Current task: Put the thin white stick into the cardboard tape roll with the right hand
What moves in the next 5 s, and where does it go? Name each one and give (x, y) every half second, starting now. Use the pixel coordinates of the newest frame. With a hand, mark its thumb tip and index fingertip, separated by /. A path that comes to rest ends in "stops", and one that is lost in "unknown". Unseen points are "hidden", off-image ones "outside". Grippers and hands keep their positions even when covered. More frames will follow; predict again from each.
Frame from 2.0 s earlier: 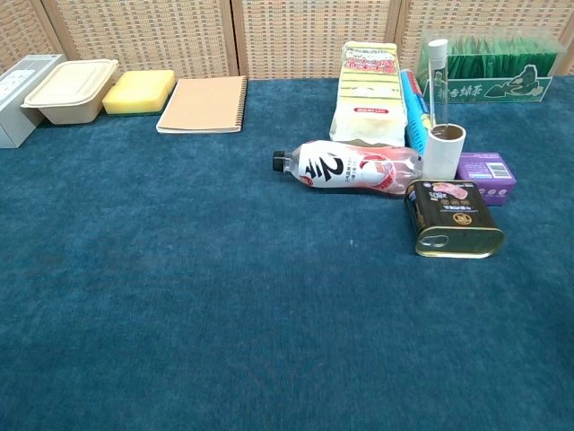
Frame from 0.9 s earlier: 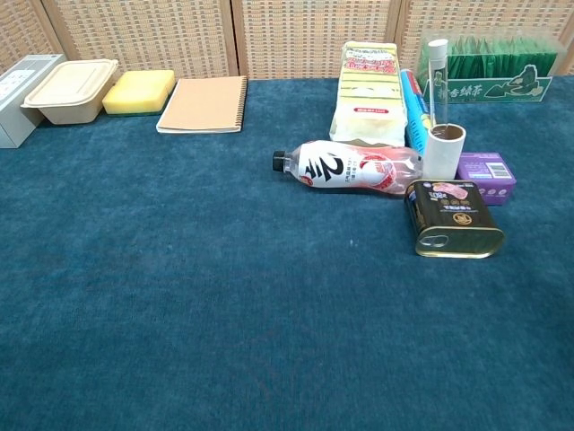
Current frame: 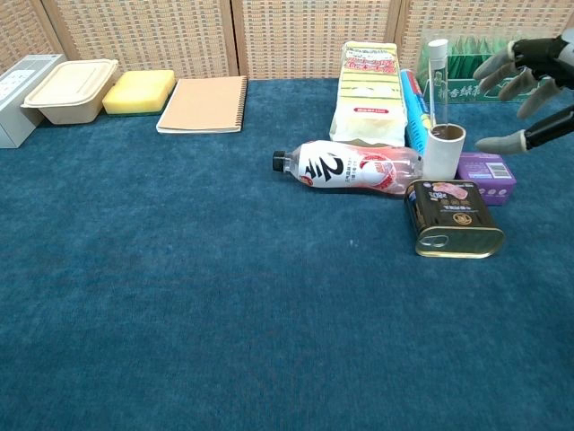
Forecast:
five-fingered robot hand: (477, 145)/(474, 76) (448, 119)/(450, 67) (441, 128)/(446, 78) (439, 129)/(445, 82) (433, 132)/(434, 92) (435, 140)/(436, 102) (441, 138)/(440, 100) (437, 136)/(438, 104) (432, 135)/(437, 108) (429, 133)/(437, 110) (426, 132)/(435, 108)

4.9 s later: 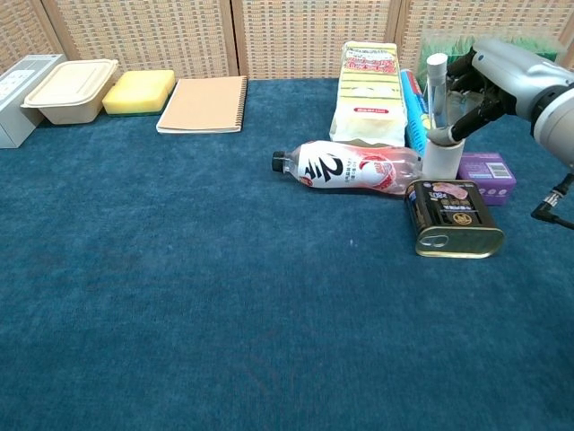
clear test tube with white cap: (438, 113) (433, 102) (436, 92) (441, 85) (450, 74) (462, 63) (480, 52) (500, 25) (485, 4) (483, 1) (528, 44)
five-fingered robot hand: (427, 135)/(436, 110) (422, 121)/(431, 100) (423, 110)/(434, 86) (428, 105)/(440, 78) (437, 93)/(448, 66) (450, 79)/(461, 52) (472, 60)/(481, 32) (498, 18)/(508, 5) outside outside outside

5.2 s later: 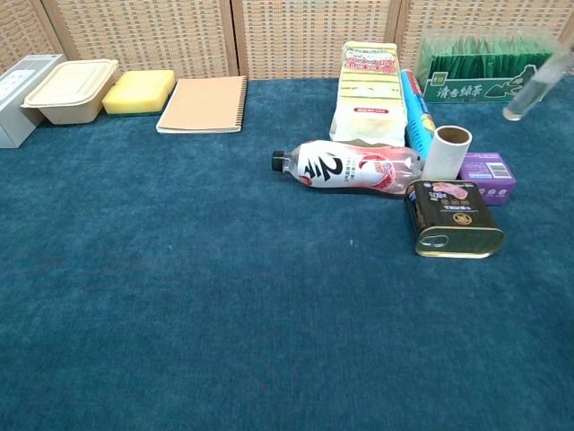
clear test tube with white cap: (553, 69) (572, 10) (572, 38) hidden hidden (572, 80) (555, 60) (526, 57) (505, 54) (488, 55) (473, 66)
five-fingered robot hand: outside outside outside outside outside outside (553, 47)/(565, 14) (534, 40)/(546, 10) (509, 40)/(519, 12) (485, 47)/(493, 20) (468, 64)/(476, 38)

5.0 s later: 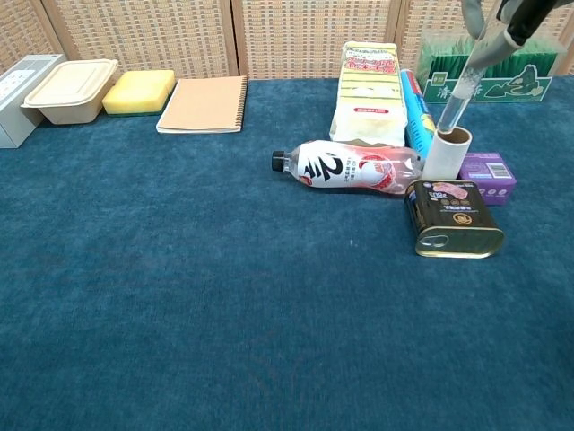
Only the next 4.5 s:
clear test tube with white cap: (474, 66) (472, 65) (485, 70) (486, 77) (470, 87) (454, 99) (447, 107) (447, 104) (446, 101) (432, 107)
five-fingered robot hand: (468, 64)/(476, 38) (465, 69)/(473, 42) (478, 71)/(486, 45) (476, 83)/(484, 58) (458, 101)/(463, 77) (442, 120)/(444, 96) (435, 130)/(438, 108) (443, 125)/(444, 109) (459, 114)/(455, 109) (482, 107)/(461, 86)

